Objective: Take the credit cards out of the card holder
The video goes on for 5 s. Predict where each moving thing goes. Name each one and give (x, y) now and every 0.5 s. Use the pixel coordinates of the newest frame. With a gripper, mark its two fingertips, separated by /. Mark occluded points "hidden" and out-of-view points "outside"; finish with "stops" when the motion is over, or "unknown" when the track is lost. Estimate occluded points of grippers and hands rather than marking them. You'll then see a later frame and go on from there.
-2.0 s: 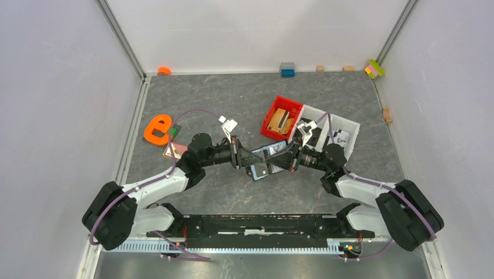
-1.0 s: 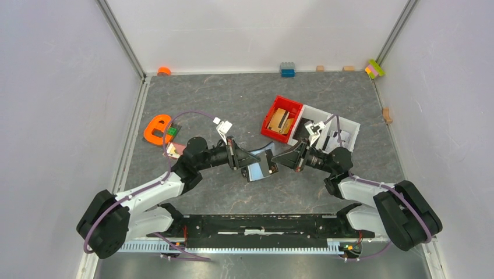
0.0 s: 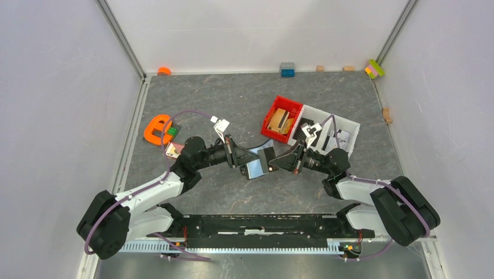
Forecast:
card holder with blue sleeves: (259, 160) (252, 159) (247, 149) (243, 143) (241, 142) (243, 143) (246, 143) (254, 148) (260, 153) stops
black credit card: (268, 160) (286, 147) (304, 128) (307, 126) (305, 127) stops
robot's left gripper: (259, 156)/(259, 156) (252, 155)/(252, 155) (248, 146)/(248, 146) (243, 137)/(243, 137) (239, 137)/(239, 137) (239, 138)/(239, 138) (242, 139)/(242, 139) (253, 144)/(253, 144) (258, 149)/(258, 149) (258, 154)/(258, 154) (257, 155)/(257, 155)
robot's right gripper: (270, 160)/(270, 160) (286, 148)/(286, 148) (304, 132)/(304, 132) (309, 126)/(309, 126) (305, 124)/(305, 124) (305, 122)/(309, 124) (295, 117)/(307, 119) (276, 148)/(289, 142) (276, 150)/(282, 142) (281, 151)/(282, 144) (275, 158)/(273, 151)

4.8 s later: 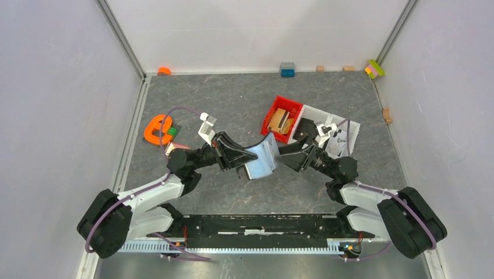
robot's left gripper: (258, 155)/(258, 155) (254, 151)/(254, 151) (255, 151)/(255, 151) (255, 151)/(255, 151) (253, 146)/(254, 146) (237, 141)/(247, 140) (260, 149)/(264, 150) (269, 154)/(272, 155) (271, 156)/(273, 157) (268, 158)/(269, 158) (265, 158)/(265, 158)

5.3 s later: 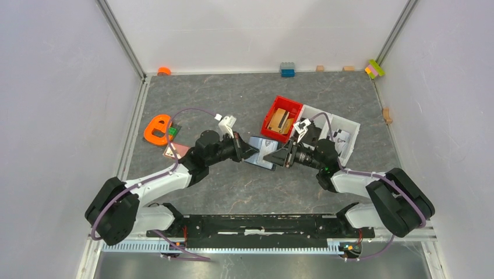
robot's left gripper: (259, 150)/(259, 150) (264, 151)/(264, 151) (253, 148)/(261, 151) (245, 146)/(256, 147) (264, 153)/(270, 158) (262, 150)/(272, 156) (267, 154)/(269, 155) (266, 157)/(266, 157) (266, 156)/(266, 156) (260, 151)/(260, 151) (259, 150)/(260, 150)

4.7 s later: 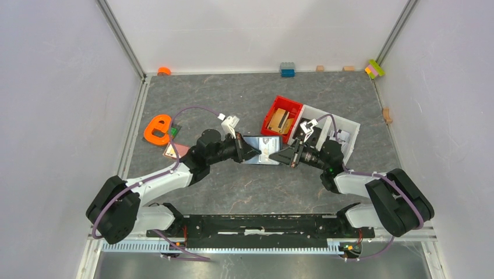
card holder with blue sleeves: (262, 150) (265, 149) (267, 148) (267, 148) (269, 147) stops
robot's left gripper: (260, 151)/(260, 151) (261, 151)/(262, 151) (265, 153)/(265, 153) (264, 152)/(264, 152) (258, 146)/(259, 146) (264, 153)/(266, 154) (267, 153)/(268, 153) (269, 155)/(269, 155) (266, 153)/(266, 153) (265, 152)/(265, 152) (260, 148)/(260, 148)

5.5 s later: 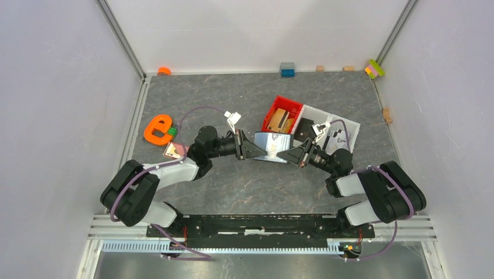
white credit card: (278, 147) (276, 149) (276, 147) (275, 147) (274, 147) (274, 147) (273, 147) (273, 147) (273, 147) (273, 148) (261, 142)
robot's left gripper: (266, 152)/(267, 153) (268, 154)/(268, 154) (266, 152)/(266, 152) (262, 151)/(262, 151) (263, 150)/(263, 150) (264, 152)/(264, 152) (264, 150)/(264, 150) (261, 149)/(261, 149) (262, 151)/(262, 150) (266, 152)/(266, 152) (254, 144)/(254, 144)

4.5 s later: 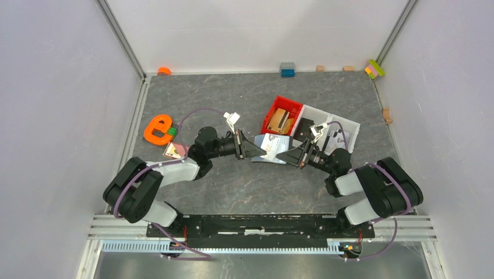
card holder with blue sleeves: (271, 149) (272, 148) (267, 150) (263, 155) (265, 159) stops
white credit card: (273, 148) (261, 142) (245, 136) (242, 134) (245, 136) (259, 144) (265, 148) (269, 151) (270, 151) (277, 148) (289, 139)
robot's left gripper: (266, 152)/(266, 152) (254, 144)/(254, 144) (241, 139)/(241, 139) (240, 141)/(240, 141) (243, 141)/(243, 141) (257, 151)/(257, 151) (265, 157)/(265, 157) (266, 158)/(266, 158) (267, 158)/(267, 158) (263, 154)/(267, 157) (244, 145)/(255, 147)
robot's right gripper: (277, 155)/(277, 155) (278, 154)/(278, 154) (272, 156)/(272, 156) (270, 161)/(274, 162) (277, 148)/(287, 145) (277, 153)/(281, 146) (275, 156)/(276, 150) (273, 156)/(274, 151) (272, 157)/(272, 155) (272, 151)/(272, 151) (296, 142)/(296, 142)

